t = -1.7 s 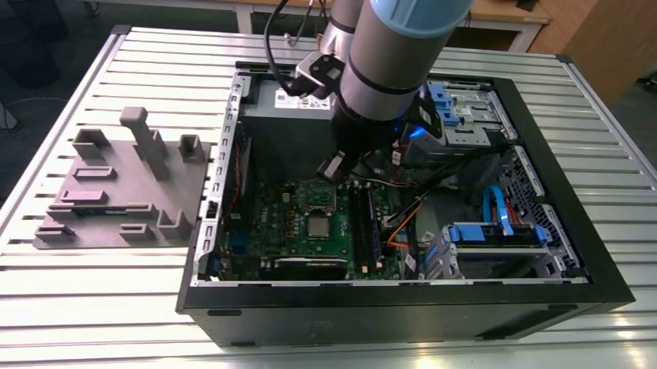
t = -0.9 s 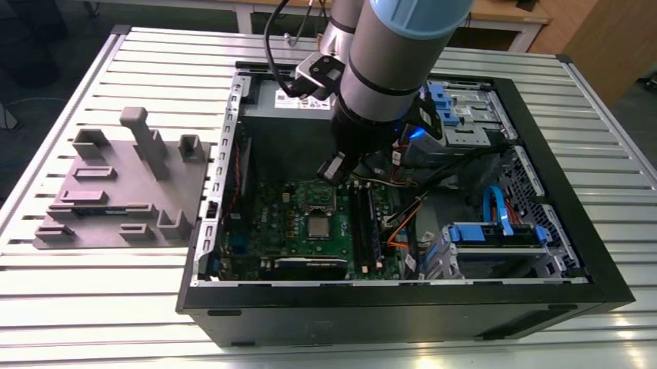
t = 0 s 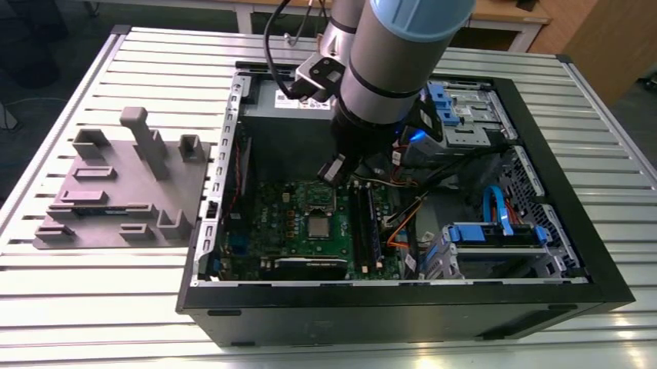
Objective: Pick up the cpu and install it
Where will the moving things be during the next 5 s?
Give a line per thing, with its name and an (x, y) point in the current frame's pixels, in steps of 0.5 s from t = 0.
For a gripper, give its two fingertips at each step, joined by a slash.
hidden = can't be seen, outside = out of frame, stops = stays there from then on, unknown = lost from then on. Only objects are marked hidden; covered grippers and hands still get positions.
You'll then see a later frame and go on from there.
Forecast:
metal CPU socket load plate: (320, 197) (320, 197) (320, 197) (320, 197) (320, 198) (320, 199) (320, 201) (319, 216) (318, 229) stops
gripper: (342, 182)/(342, 182) (342, 184)/(342, 185) (343, 186)/(342, 187) (343, 187)/(343, 188) (343, 189)/(342, 189) (343, 190)/(342, 190) (343, 193)/(343, 193) (340, 194)/(340, 194) (335, 197)/(335, 198) (330, 201)/(329, 201) (325, 204)/(325, 204)

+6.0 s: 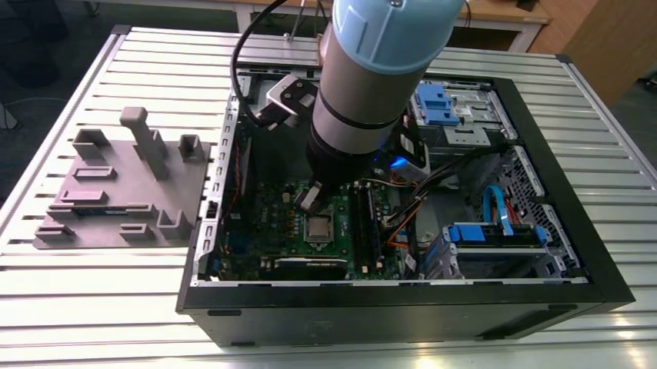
gripper: (324, 204)/(324, 204) (324, 204)/(324, 204) (324, 204)/(324, 204) (327, 204)/(327, 204) (337, 204)/(337, 204) (346, 202)/(346, 203) (353, 195)/(353, 195) (354, 187)/(354, 187) (354, 184)/(354, 184) stops

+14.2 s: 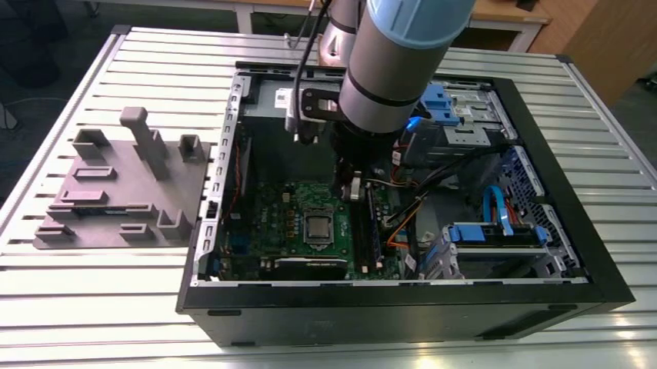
gripper: (341, 194)/(341, 194) (340, 198)/(340, 198) (340, 198)/(340, 199) (340, 200)/(340, 200) (341, 203)/(341, 203) (341, 205)/(341, 206) (341, 208)/(341, 209) (341, 211)/(341, 211) stops

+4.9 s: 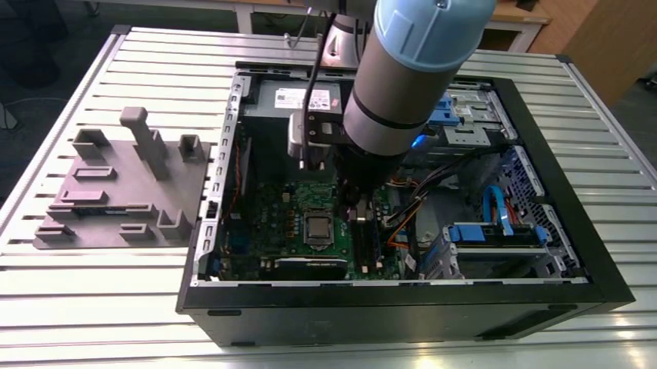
gripper: (343, 215)/(343, 215) (343, 217)/(343, 217) (343, 220)/(344, 220) (344, 223)/(344, 224) (344, 225)/(344, 226) (344, 227)/(344, 227) (343, 229)/(343, 229) (343, 232)/(343, 232) (343, 234)/(343, 235) stops

